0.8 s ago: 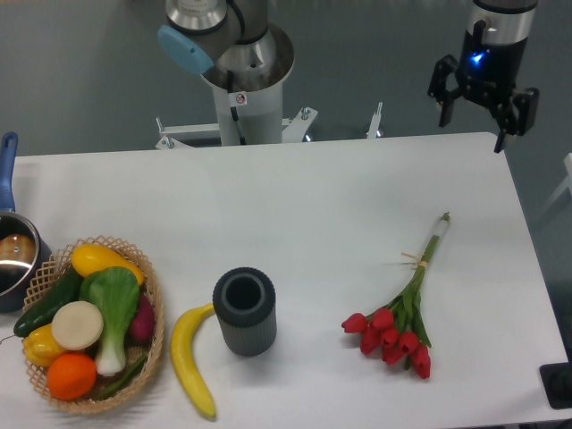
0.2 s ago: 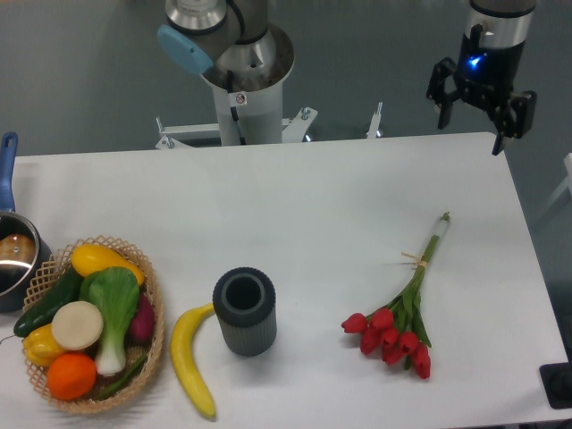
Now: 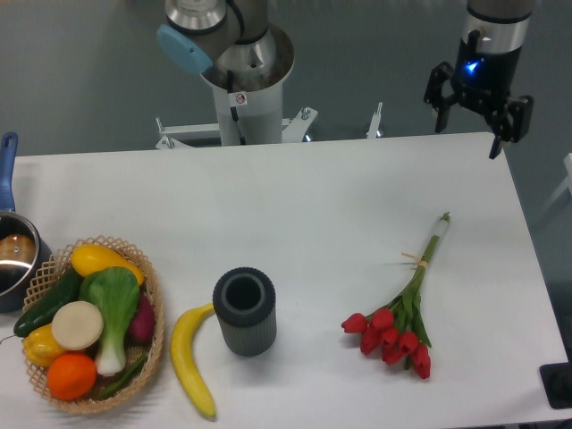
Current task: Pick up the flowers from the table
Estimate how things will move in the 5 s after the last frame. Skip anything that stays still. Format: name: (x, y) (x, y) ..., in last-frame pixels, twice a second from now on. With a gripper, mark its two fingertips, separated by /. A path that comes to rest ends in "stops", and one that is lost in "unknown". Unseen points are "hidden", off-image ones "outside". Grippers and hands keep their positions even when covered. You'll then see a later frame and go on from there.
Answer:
bunch of red tulips: (402, 314) (402, 314) (402, 314) (402, 314) (402, 314) (402, 314) (402, 314) (402, 314) (404, 315) (406, 314) (409, 304)
gripper: (491, 155)/(441, 131) (476, 183)/(425, 162) (457, 239)/(406, 216) (462, 274)/(413, 253) (456, 290)/(410, 268) (444, 296)/(401, 274) (442, 301)/(400, 278) (429, 300)/(402, 284) (423, 300)/(403, 288) (422, 296)/(408, 288) (426, 287)/(413, 280)

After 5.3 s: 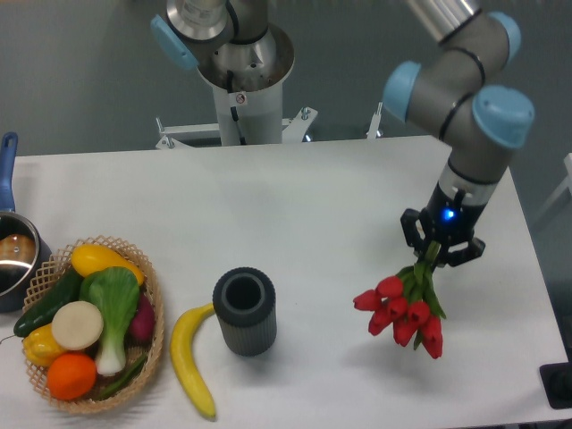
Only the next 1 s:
bunch of red tulips: (411, 290) (422, 260) (453, 231)
gripper: (430, 274)/(416, 267) (434, 247)/(417, 241) (454, 233)/(435, 226)

